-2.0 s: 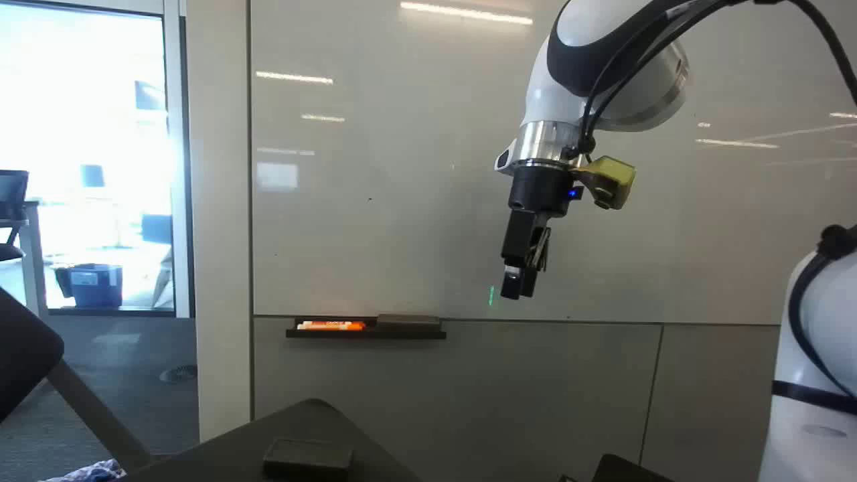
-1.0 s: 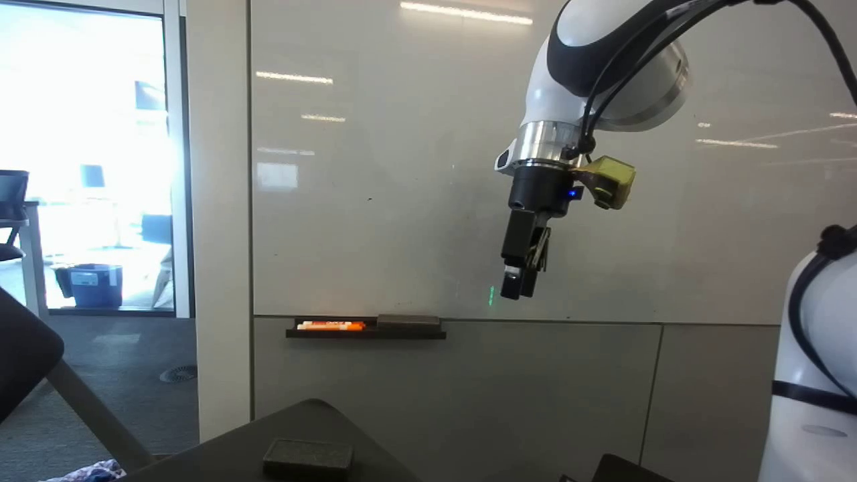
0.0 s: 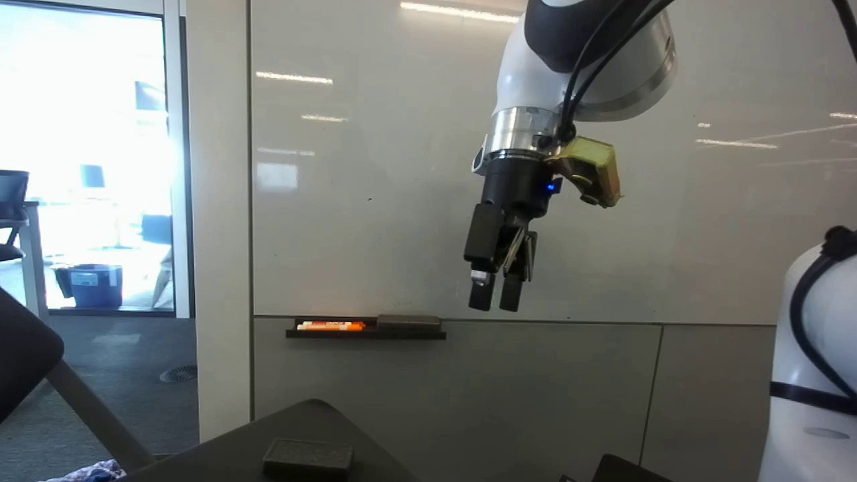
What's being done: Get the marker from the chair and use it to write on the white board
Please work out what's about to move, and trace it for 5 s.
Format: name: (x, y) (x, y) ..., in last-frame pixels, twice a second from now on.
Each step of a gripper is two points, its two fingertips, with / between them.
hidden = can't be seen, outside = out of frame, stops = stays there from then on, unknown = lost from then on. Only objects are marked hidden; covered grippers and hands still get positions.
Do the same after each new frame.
gripper: (507, 309)/(481, 310) (469, 399)/(396, 421) outside outside outside outside outside/(166, 463) outside/(123, 460) outside/(162, 451) outside/(199, 442) outside/(223, 457)

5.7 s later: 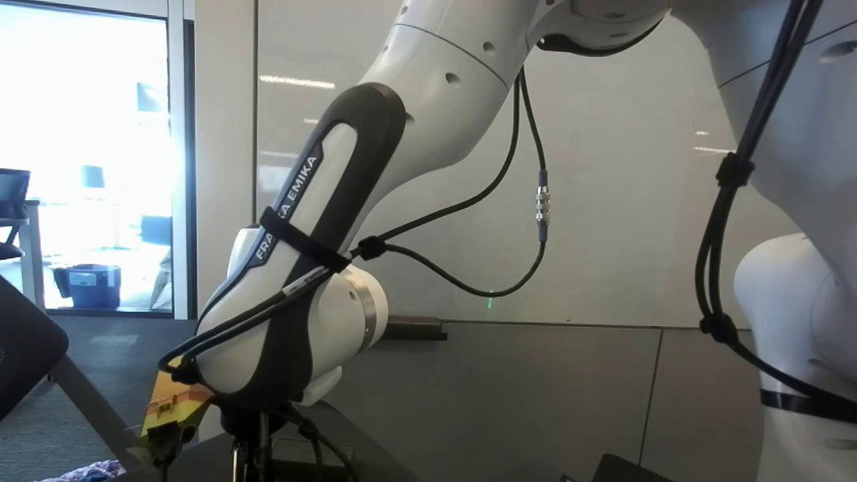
white marker with black tip: hidden hidden hidden hidden hidden (202, 434) (188, 341) (199, 274) (209, 228) (248, 216) (256, 212)
black chair with tablet desk: (174, 442) (174, 442) (172, 442) (164, 443) (153, 445) stops
gripper: outside/(245, 477) outside outside outside outside outside/(139, 469) (158, 359)/(143, 348) (179, 290)/(165, 280) (203, 245)/(188, 236) (244, 234)/(230, 227) (255, 231)/(242, 224)

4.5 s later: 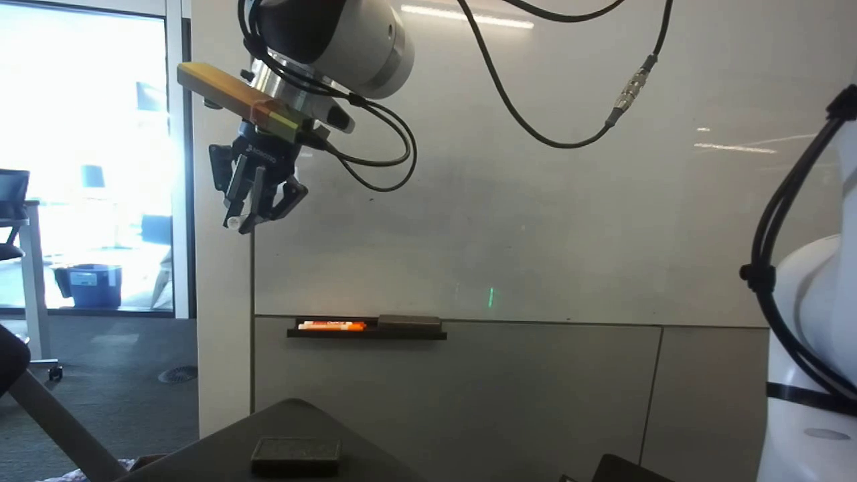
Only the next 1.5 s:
white marker with black tip: (250, 216) (257, 212) (284, 212) (288, 212)
gripper: (246, 234)/(232, 227) (255, 230)/(241, 223) (268, 226)/(256, 219) (293, 233)/(284, 227)

